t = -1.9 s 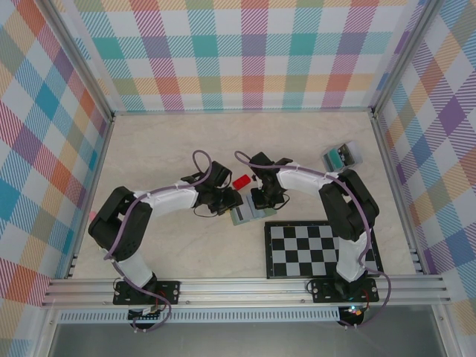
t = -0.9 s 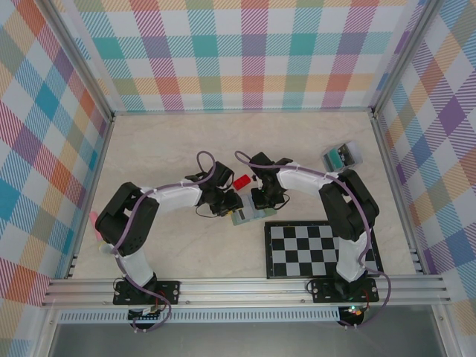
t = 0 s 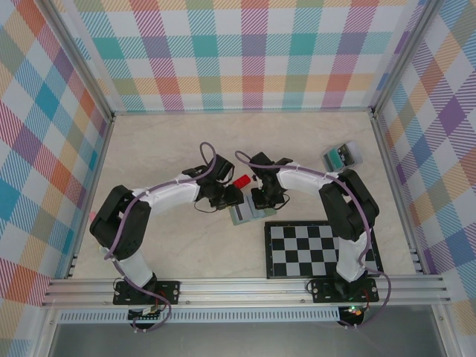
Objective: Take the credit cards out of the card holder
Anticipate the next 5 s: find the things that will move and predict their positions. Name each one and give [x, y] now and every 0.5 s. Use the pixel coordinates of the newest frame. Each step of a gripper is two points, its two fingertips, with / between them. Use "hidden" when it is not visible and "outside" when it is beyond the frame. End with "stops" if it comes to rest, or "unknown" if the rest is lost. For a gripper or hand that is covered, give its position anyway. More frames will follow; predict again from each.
white credit card with black stripe: [242, 210] [243, 210] [244, 210] [245, 210] [247, 209] [248, 208] [248, 208] [248, 208] [248, 208] [251, 205] [251, 205]
robot's right gripper: [260, 208]/[261, 208] [260, 208]/[261, 208] [260, 208]/[261, 208] [260, 208]/[262, 208] [261, 208]/[263, 208] [254, 200]/[260, 200] [253, 205]/[256, 206] [252, 209]/[255, 209] [254, 207]/[255, 207] [258, 205]/[258, 205] [258, 204]/[258, 204]

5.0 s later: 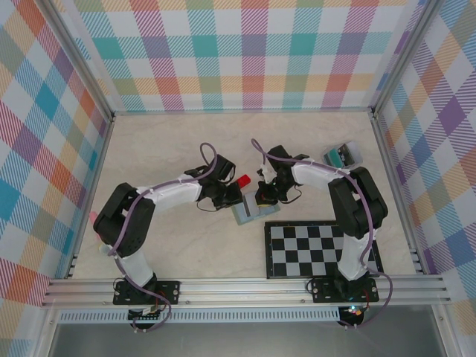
white credit card with black stripe: [251, 205] [252, 203] [252, 202] [252, 201] [253, 201] [257, 199] [264, 194] [271, 188] [302, 163] [339, 133] [353, 135]
robot's left gripper: [240, 202]/[241, 202] [242, 208]/[242, 208] [240, 208]/[240, 208] [242, 204]/[242, 204] [243, 207]/[243, 207] [243, 207]/[243, 207] [243, 207]/[243, 207] [243, 207]/[243, 207] [229, 194]/[242, 190] [195, 188]/[217, 181] [183, 193]/[208, 183]
robot's right gripper: [258, 204]/[258, 204] [256, 203]/[257, 203] [260, 202]/[260, 202] [258, 202]/[259, 202] [259, 202]/[259, 202] [261, 201]/[263, 202] [258, 202]/[261, 204] [271, 194]/[271, 194] [304, 160]/[304, 160] [348, 132]/[348, 132] [361, 138]/[361, 138]

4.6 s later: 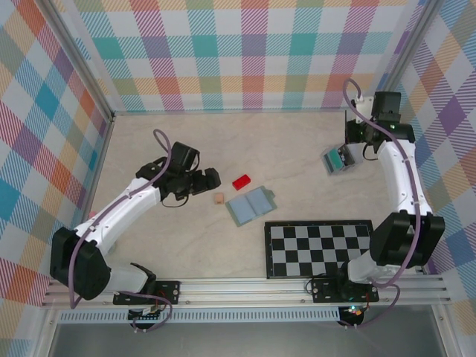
white credit card with black stripe: [346, 126] [355, 138] [358, 138] [357, 146] [354, 152] [350, 154] stops
robot's left gripper: [191, 190]/[215, 182] [183, 194]/[207, 184] [184, 198]/[208, 187] [186, 198]/[209, 187] [186, 198]/[209, 188] [187, 198]/[210, 188] [196, 200]/[216, 190] [221, 211]/[237, 204] [230, 213]/[240, 208] [233, 213]/[242, 210] [239, 213]/[243, 211]
robot's right gripper: [350, 129]/[350, 129] [360, 140]/[360, 140] [362, 140]/[362, 140] [361, 148]/[362, 148] [359, 154]/[360, 154] [357, 153]/[361, 152] [328, 141]/[334, 141] [274, 186]/[281, 186] [260, 205]/[268, 204] stops

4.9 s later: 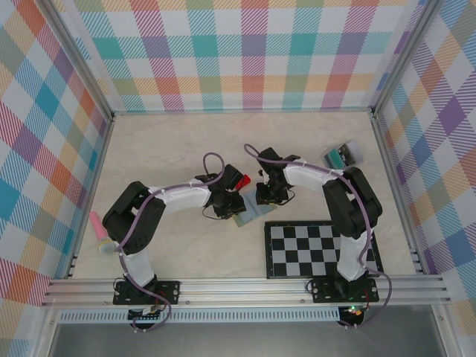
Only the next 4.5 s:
robot's left gripper: [237, 214]/[242, 212] [246, 207]/[248, 207] [234, 201]/[246, 197] [178, 177]/[205, 167] [129, 184]/[159, 173] [127, 195]/[154, 186] [136, 189]/[163, 183] [145, 184]/[171, 180] [149, 178]/[174, 175] [148, 177]/[173, 173]
robot's right gripper: [260, 204]/[267, 203] [259, 205]/[264, 205] [258, 194]/[265, 195] [282, 172]/[307, 171] [315, 165]/[346, 168] [323, 187]/[351, 190] [316, 183]/[343, 183] [310, 176]/[336, 174] [311, 176]/[335, 174] [314, 170]/[339, 170]

